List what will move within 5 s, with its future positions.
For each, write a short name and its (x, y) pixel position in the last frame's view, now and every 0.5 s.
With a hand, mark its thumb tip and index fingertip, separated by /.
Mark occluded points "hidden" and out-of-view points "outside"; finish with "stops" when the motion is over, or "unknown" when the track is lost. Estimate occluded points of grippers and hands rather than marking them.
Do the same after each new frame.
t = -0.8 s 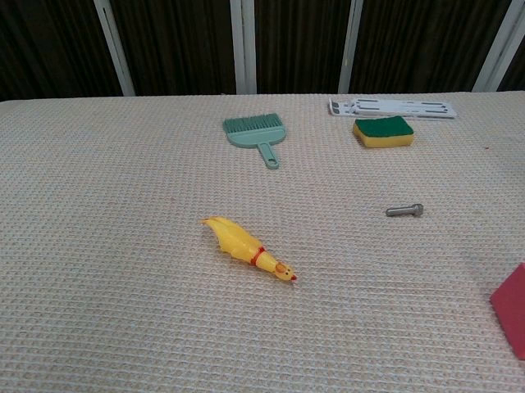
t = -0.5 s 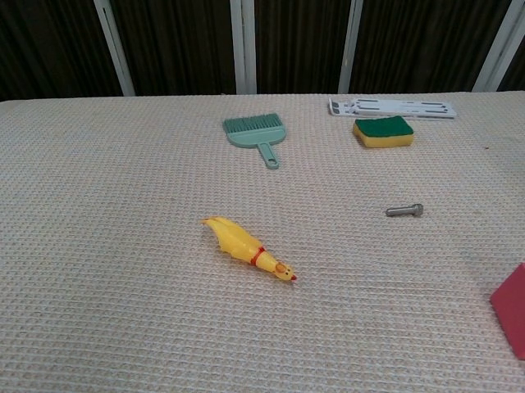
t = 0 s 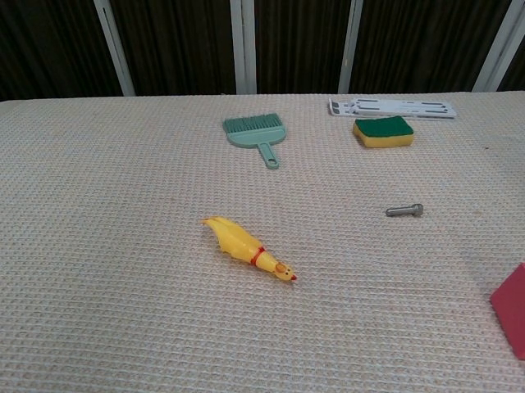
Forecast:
right robot hand: outside outside (523, 151)/(509, 98) (451, 215)/(418, 170) (424, 212)/(397, 171) (408, 214)/(392, 181) (398, 213)/(390, 186) (395, 219)/(387, 193) (392, 216)/(388, 195) (390, 215)/(390, 199) (390, 216)/(389, 203)

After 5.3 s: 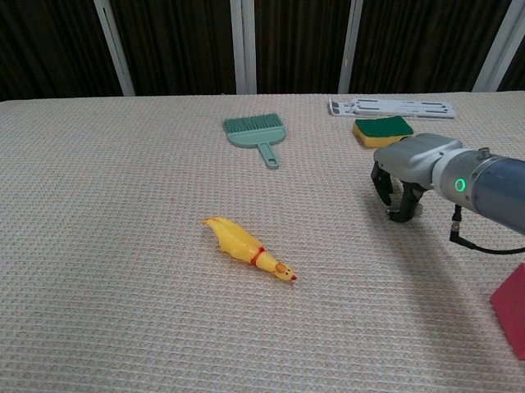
metal hex bolt: (405, 210) (405, 210) (406, 210) (403, 206) (400, 195) (411, 186) (410, 195) stops
right robot hand: (390, 217)/(388, 205) (390, 217)/(389, 206) (392, 218)/(391, 207) (392, 210)/(390, 200) (400, 191)/(398, 181) (412, 180)/(411, 172) (412, 188)/(411, 180) (418, 184)/(415, 180) (442, 193)/(406, 147) (482, 105)/(458, 38) outside

